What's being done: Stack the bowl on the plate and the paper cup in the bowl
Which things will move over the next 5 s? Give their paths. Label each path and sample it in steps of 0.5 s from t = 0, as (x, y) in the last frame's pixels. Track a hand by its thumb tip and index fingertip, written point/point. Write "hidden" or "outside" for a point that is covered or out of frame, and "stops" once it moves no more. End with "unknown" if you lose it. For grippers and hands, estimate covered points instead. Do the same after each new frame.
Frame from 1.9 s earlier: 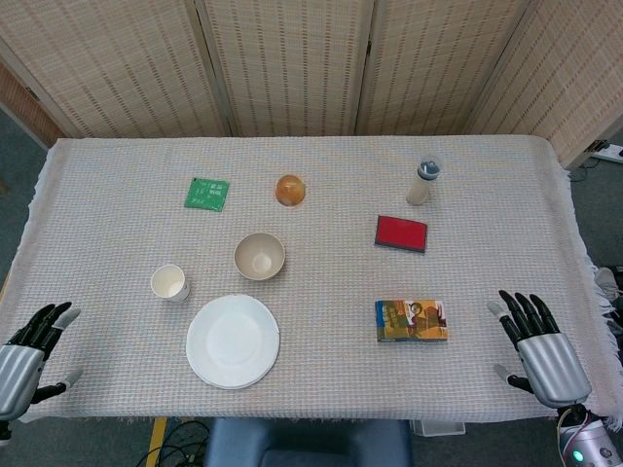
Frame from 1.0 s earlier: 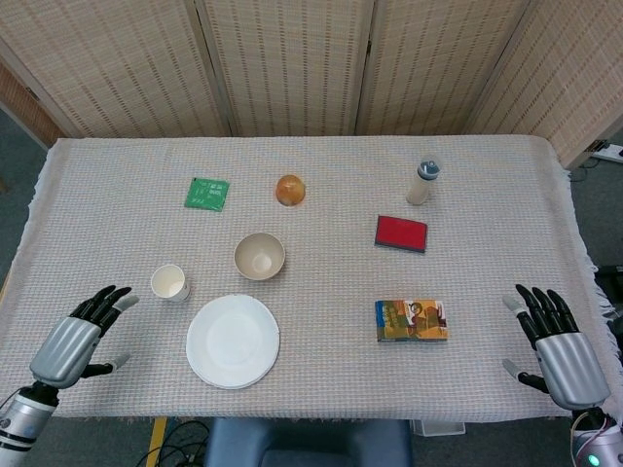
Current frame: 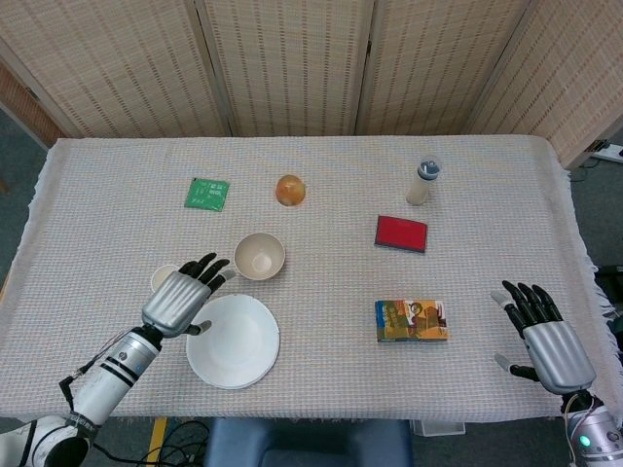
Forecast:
beige bowl: (259, 257) (259, 257) (259, 257) (259, 257) (259, 257) (259, 255) (260, 253) (260, 263) (225, 275) (203, 301) (208, 320)
left robot hand: (209, 323)/(235, 272) (240, 307)/(260, 265) (251, 294)/(270, 260) (251, 288)/(270, 261) (249, 284)/(265, 264) (249, 279)/(259, 267) (248, 276)/(253, 266) (244, 283)/(247, 275) (211, 301)/(213, 293) (190, 331)/(191, 323) (197, 351)/(197, 344)
right robot hand: (495, 355)/(491, 292) (502, 350)/(500, 286) (506, 345)/(506, 281) (508, 345)/(508, 279) (510, 345)/(510, 279) (509, 344)/(510, 278) (505, 342)/(505, 277) (501, 347)/(500, 282) (493, 362)/(487, 298) (495, 370)/(489, 305) (497, 372)/(491, 306)

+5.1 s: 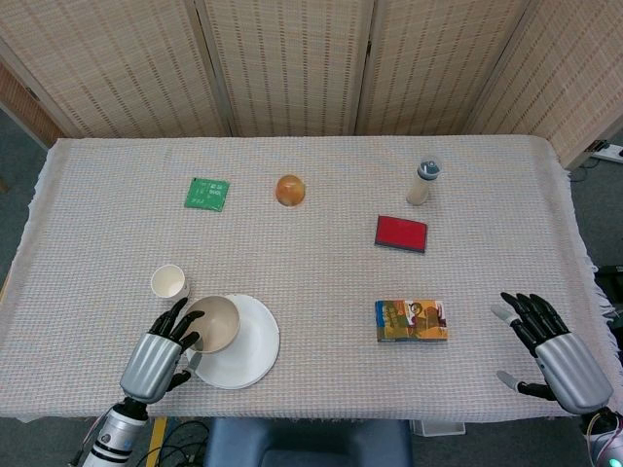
beige bowl: (210, 324) (220, 329) (229, 330) (228, 331) (230, 337) stops
left robot hand: (200, 354)/(200, 347) (208, 357)/(208, 350) (217, 358)/(218, 351) (217, 358)/(218, 351) (220, 366)/(222, 352) (205, 367)/(208, 338) (180, 342)/(183, 303) (165, 310)/(170, 258) (166, 299)/(177, 242) (159, 303)/(176, 249) (158, 305)/(176, 255)

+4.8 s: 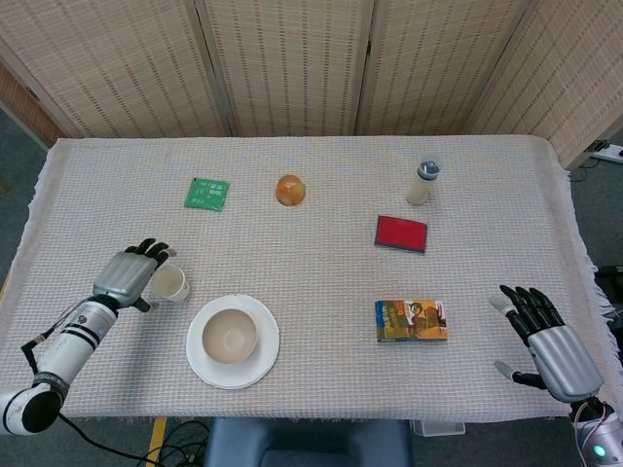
white paper cup: (170, 283) (170, 283) (170, 284) (173, 289) (172, 294) (177, 313) (204, 330) (228, 333) stops
left robot hand: (158, 306)/(175, 253) (159, 305)/(177, 258) (159, 305)/(177, 263) (162, 308)/(182, 269) (162, 315)/(182, 275) (168, 336)/(187, 292) (196, 352)/(214, 308) (219, 354)/(239, 313) (221, 354)/(241, 314) (219, 355)/(238, 314) (211, 359)/(232, 304)
right robot hand: (494, 362)/(490, 299) (496, 361)/(492, 296) (496, 360)/(492, 296) (496, 359)/(492, 295) (497, 360)/(493, 296) (499, 363)/(495, 297) (503, 363)/(500, 295) (512, 361)/(511, 291) (518, 361)/(519, 292) (519, 362)/(522, 293) (521, 361)/(525, 291)

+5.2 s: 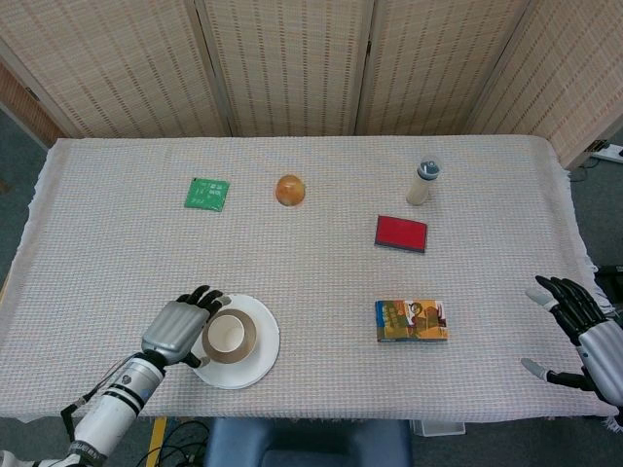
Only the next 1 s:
left robot hand: (208, 360)/(230, 300) (116, 337)/(112, 273) (64, 368)/(53, 310)
right robot hand: (522, 360)/(526, 290) (509, 359)/(507, 294) (506, 349)/(506, 288)

